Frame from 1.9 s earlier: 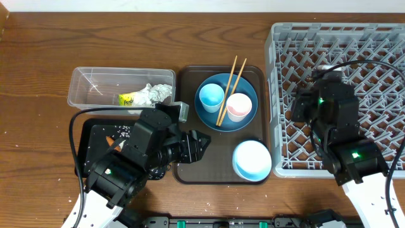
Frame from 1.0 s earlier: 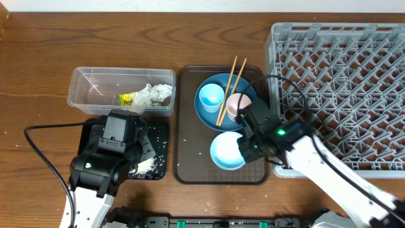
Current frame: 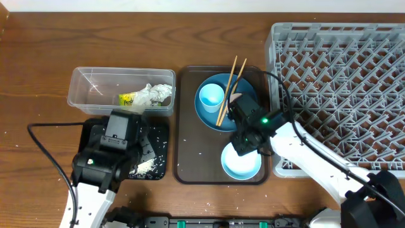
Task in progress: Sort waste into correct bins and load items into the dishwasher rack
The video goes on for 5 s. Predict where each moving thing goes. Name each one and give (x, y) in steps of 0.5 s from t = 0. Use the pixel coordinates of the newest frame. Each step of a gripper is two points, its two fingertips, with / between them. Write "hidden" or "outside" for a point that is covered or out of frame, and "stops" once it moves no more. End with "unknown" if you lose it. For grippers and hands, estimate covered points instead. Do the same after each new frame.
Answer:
light blue bowl: (241, 160) (241, 160) (240, 160) (237, 162) (229, 148) (287, 82) (364, 45) (354, 47) (346, 51) (331, 62) (325, 66)
robot's right gripper: (238, 145)/(248, 140) (250, 147)/(263, 141) (248, 154)/(257, 151) (250, 157)/(253, 156) (248, 146)/(248, 146) (312, 81)/(312, 81) (392, 52)/(392, 52) (359, 50)/(359, 50) (356, 53)/(356, 53) (323, 55)/(332, 51) (309, 57)/(325, 48)

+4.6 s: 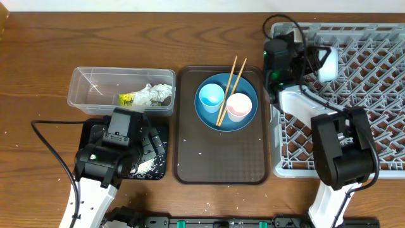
robot's left gripper: (127, 155)/(157, 142) (127, 155)/(157, 142) (127, 155)/(157, 142) (127, 155)/(157, 142) (127, 155)/(157, 142) (129, 145)/(159, 131) (171, 121)/(196, 112) (192, 103)/(212, 97) (196, 97)/(213, 93) (197, 100)/(208, 97) (200, 99)/(204, 98)
robot's right gripper: (315, 55)/(329, 49) (306, 57)/(322, 48) (302, 55)/(324, 43) (277, 65)/(293, 62) (256, 103)/(258, 103) (276, 108)/(286, 108) (274, 113)/(305, 118) (275, 117)/(306, 122) stops

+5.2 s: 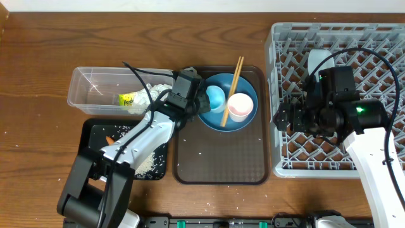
light blue cup: (213, 99) (212, 95) (228, 113) (246, 132) (239, 119) (236, 118) (237, 121) (237, 122) (237, 123) (238, 122) (239, 118)
robot's left gripper: (202, 98)/(203, 98) (199, 93)/(200, 93) (223, 122)/(223, 122) (231, 130)/(232, 130) (222, 116)/(222, 116) (222, 115)/(222, 115) (222, 117)/(223, 117) (222, 118)/(223, 118) (223, 119)/(223, 119) (222, 122)/(222, 122) (221, 123)/(222, 123)
robot's right gripper: (275, 119)/(306, 123) (275, 121)/(306, 125) (254, 149)/(271, 140) (250, 150)/(255, 130) (250, 140)/(249, 118) (251, 140)/(248, 116) (252, 138)/(247, 110) (249, 139)/(243, 115) (248, 137)/(243, 117) (247, 134)/(243, 116) (250, 128)/(248, 112)

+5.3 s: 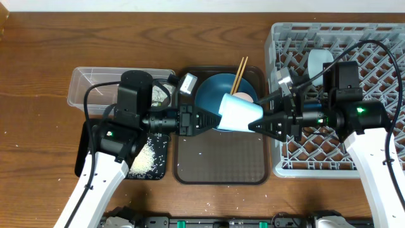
light blue cup: (240, 114) (261, 100) (285, 112) (310, 136) (323, 137) (326, 134) (317, 133) (313, 138) stops
robot's left gripper: (220, 121)/(222, 120) (219, 123)/(222, 123) (203, 139)/(207, 137) (187, 135)/(202, 132) (182, 136)/(206, 131) (181, 136)/(207, 130) (181, 136)/(207, 130) (181, 136)/(207, 130) (181, 136)/(207, 130) (183, 134)/(208, 127) (204, 126)/(229, 122)
robot's right gripper: (250, 123)/(249, 109) (267, 107)/(272, 99) (290, 121)/(304, 120) (311, 142)/(330, 145) (321, 144)/(341, 149) (321, 134)/(340, 139) (314, 129)/(336, 136) (308, 127)/(341, 138) stops

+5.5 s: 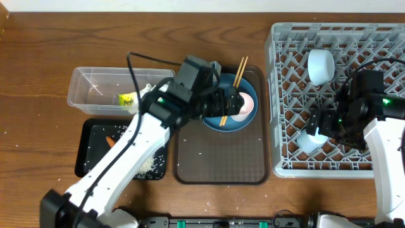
pale pink cup: (240, 106) (240, 106) (240, 106) (240, 106) (240, 106) (240, 106) (240, 107) (240, 107) (240, 105) (240, 102) (229, 99)
robot's left gripper: (213, 105)/(242, 100) (204, 104)/(234, 99) (200, 100)/(230, 94) (202, 94)/(226, 90) (211, 105)/(232, 103) (217, 105)/(233, 104) (221, 107)/(236, 106) (225, 107)/(238, 107) (226, 109)/(236, 109) (231, 107)/(231, 107) (211, 97)/(212, 97)
robot's right gripper: (308, 129)/(341, 140) (308, 129)/(341, 140) (308, 129)/(341, 140) (308, 129)/(341, 140) (308, 129)/(341, 140) (307, 129)/(340, 140) (307, 129)/(339, 140) (307, 129)/(339, 140) (307, 129)/(339, 140) (307, 129)/(339, 140) (289, 136)/(317, 144)

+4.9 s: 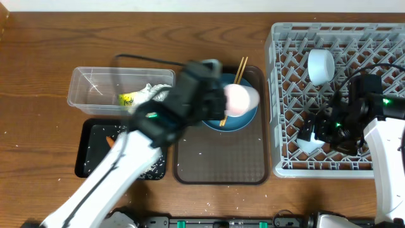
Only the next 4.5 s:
pale pink cup: (240, 100) (209, 101) (226, 120) (232, 127) (235, 130) (238, 132) (238, 132) (238, 131) (239, 126) (240, 120)
robot's left gripper: (224, 99)/(225, 99) (194, 103)/(194, 102) (215, 120)/(215, 120) (216, 121)/(217, 122) (220, 125)/(220, 125) (226, 130)/(227, 130) (222, 133)/(224, 134) (214, 133)/(219, 134) (200, 125)/(210, 126) (183, 123)/(202, 124)
robot's right gripper: (298, 136)/(329, 146) (270, 132)/(277, 124) (256, 141)/(252, 120) (246, 151)/(237, 123) (247, 156)/(237, 122) (246, 150)/(238, 124) (244, 146)/(239, 125) (244, 143)/(239, 122) (246, 138)/(242, 119) (251, 122)/(259, 111)

